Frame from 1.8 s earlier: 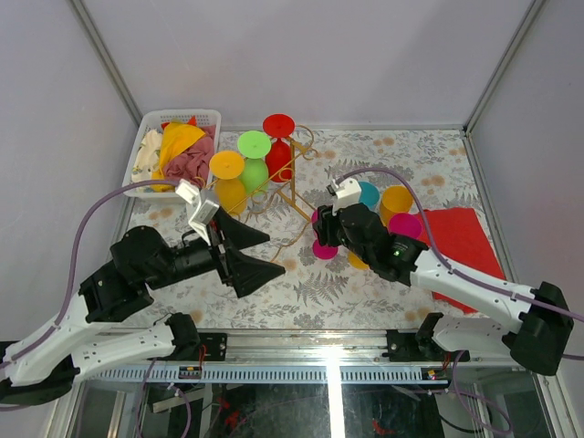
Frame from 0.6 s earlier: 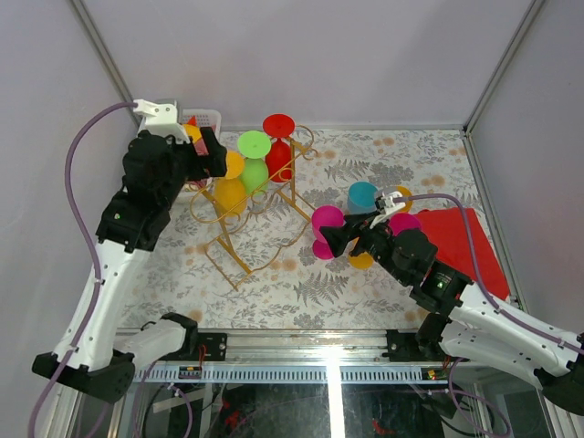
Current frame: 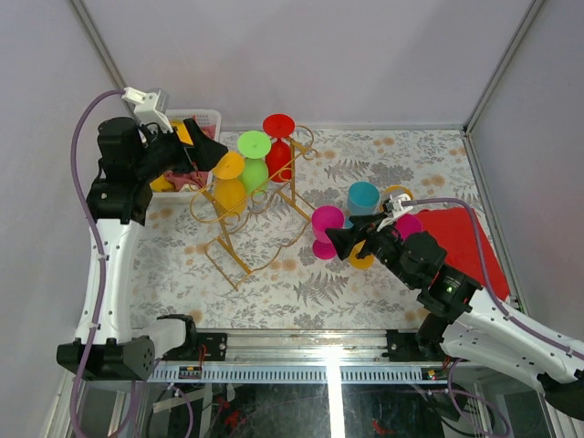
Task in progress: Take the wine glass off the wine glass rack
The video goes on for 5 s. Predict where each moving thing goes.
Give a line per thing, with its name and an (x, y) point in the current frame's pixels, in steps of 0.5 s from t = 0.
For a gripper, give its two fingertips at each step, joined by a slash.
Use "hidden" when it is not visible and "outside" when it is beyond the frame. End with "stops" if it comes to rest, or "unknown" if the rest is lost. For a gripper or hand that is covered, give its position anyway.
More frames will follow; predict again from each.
yellow plastic wine glass: (229, 183) (229, 183) (229, 183) (228, 182) (223, 180) (217, 174) (217, 170) (215, 167) (211, 163) (202, 154) (165, 159)
robot's left gripper: (197, 146)/(224, 146) (203, 152)/(220, 151) (211, 155)/(221, 154) (216, 157)/(221, 157) (217, 156)/(219, 156) (221, 153)/(221, 153) (219, 149)/(219, 149) (217, 145)/(217, 145) (213, 140)/(213, 140) (207, 133)/(207, 133) (165, 132)/(165, 132)

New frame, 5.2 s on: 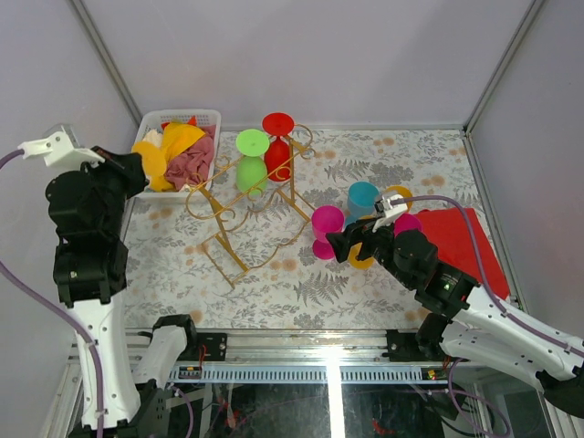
yellow plastic wine glass: (142, 166) (145, 228) (181, 269) (215, 271) (250, 273) (275, 271) (283, 263) (292, 254) (296, 248) (292, 255) (290, 264)
robot's left gripper: (135, 152)/(135, 152) (161, 210)/(161, 210) (204, 250)/(204, 250) (237, 292)/(237, 292) (265, 282)/(265, 282) (291, 278)/(291, 278) (297, 269)/(297, 269) (295, 269)/(299, 275) (298, 276)/(299, 278) (295, 286)/(295, 286) (283, 309)/(283, 309)
robot's right gripper: (327, 233)/(355, 221) (325, 232)/(353, 221) (323, 233)/(350, 222) (315, 237)/(338, 224) (300, 260)/(314, 241) (295, 279)/(300, 259) (298, 278)/(299, 272) (304, 270)/(304, 270) (306, 265)/(306, 265) (312, 257)/(318, 242) (324, 226)/(340, 220)

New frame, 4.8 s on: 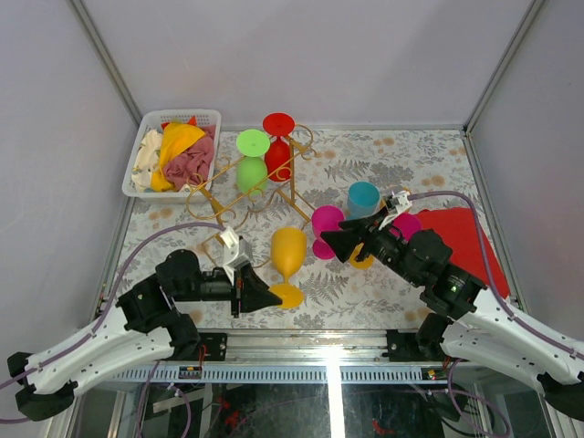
yellow plastic wine glass: (288, 262) (293, 268) (295, 271) (300, 276) (300, 279) (300, 281) (299, 281) (313, 273) (326, 264) (332, 260) (334, 258)
robot's left gripper: (286, 302)/(286, 302) (279, 318)/(279, 318) (279, 319)/(279, 319) (279, 322)/(279, 322) (278, 321)/(278, 324) (279, 309)/(275, 331) (273, 287)/(271, 328) (268, 273)/(273, 308) (271, 268)/(279, 300) stops
robot's right gripper: (322, 232)/(339, 222) (317, 225)/(325, 221) (314, 252)/(311, 245) (314, 258)/(312, 255) (319, 267)/(319, 267) (314, 272)/(314, 272) (301, 279)/(301, 279) (308, 279)/(308, 279) (316, 266)/(316, 266) (321, 261)/(321, 261) (321, 258)/(321, 258)

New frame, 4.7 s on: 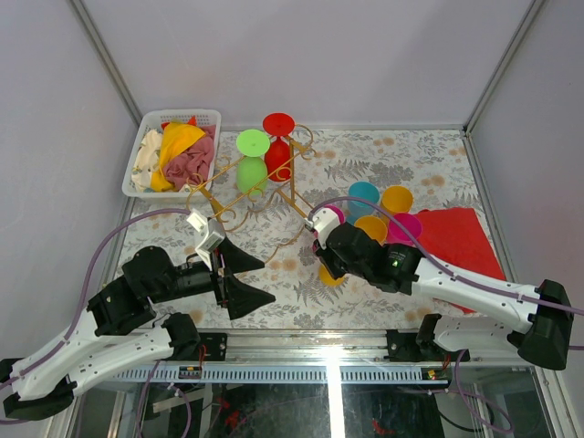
robot's left gripper: (269, 267)/(279, 296) (270, 268)/(279, 299) (270, 267)/(279, 297) (272, 232)/(291, 259) (267, 159)/(299, 178) (216, 134)/(244, 134) (219, 131)/(237, 126) (229, 137)/(241, 132) (238, 138)/(245, 135) stops
robot's right gripper: (321, 259)/(321, 259) (320, 258)/(322, 256) (317, 259)/(325, 252) (320, 246)/(333, 236) (324, 241)/(349, 226) (323, 241)/(351, 225) (321, 238)/(350, 220) stops

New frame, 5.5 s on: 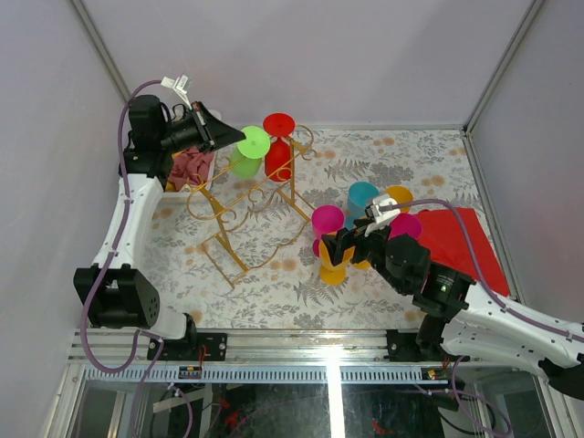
green plastic wine glass: (249, 153) (249, 147) (246, 146) (243, 145) (238, 142) (202, 136) (153, 163) (157, 208) (208, 248) (245, 272) (262, 269)
robot's left gripper: (244, 132)/(244, 132) (242, 125)/(242, 125) (239, 126)/(239, 126) (237, 124)/(237, 124) (234, 121)/(234, 121) (197, 110)/(197, 110) (150, 141)/(150, 141) (167, 189)/(167, 189) (214, 240)/(214, 240) (245, 277)/(245, 277) (261, 262)/(261, 262)
robot's right gripper: (323, 234)/(353, 221) (326, 236)/(357, 222) (329, 234)/(360, 221) (329, 234)/(360, 221) (329, 234)/(360, 221) (330, 233)/(361, 221) (331, 233)/(362, 221) (329, 234)/(359, 223) (329, 236)/(359, 225) (314, 249)/(336, 229) (302, 278)/(311, 249)

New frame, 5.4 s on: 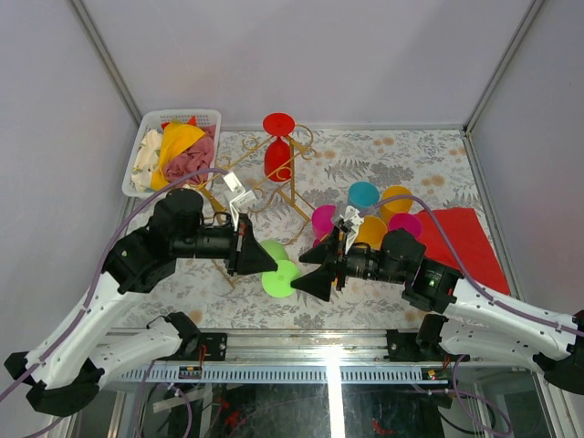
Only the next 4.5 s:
green plastic wine glass: (277, 266) (285, 266) (286, 267) (288, 268) (294, 254) (298, 244) (300, 244) (304, 255) (300, 266) (299, 273)
robot's left gripper: (281, 265)/(281, 265) (289, 270)/(289, 270) (287, 270)/(287, 270) (289, 268)/(289, 268) (286, 268)/(289, 274) (289, 271)/(292, 276) (296, 271)/(297, 272) (309, 288)/(309, 288) (293, 314)/(293, 314) (285, 325)/(285, 325)
robot's right gripper: (291, 282)/(299, 259) (296, 272)/(297, 268) (296, 273)/(296, 272) (294, 279)/(295, 273) (297, 272)/(297, 272) (301, 264)/(301, 264) (301, 262)/(301, 262) (305, 265)/(310, 250) (330, 231)/(353, 219) (323, 227)/(342, 217)

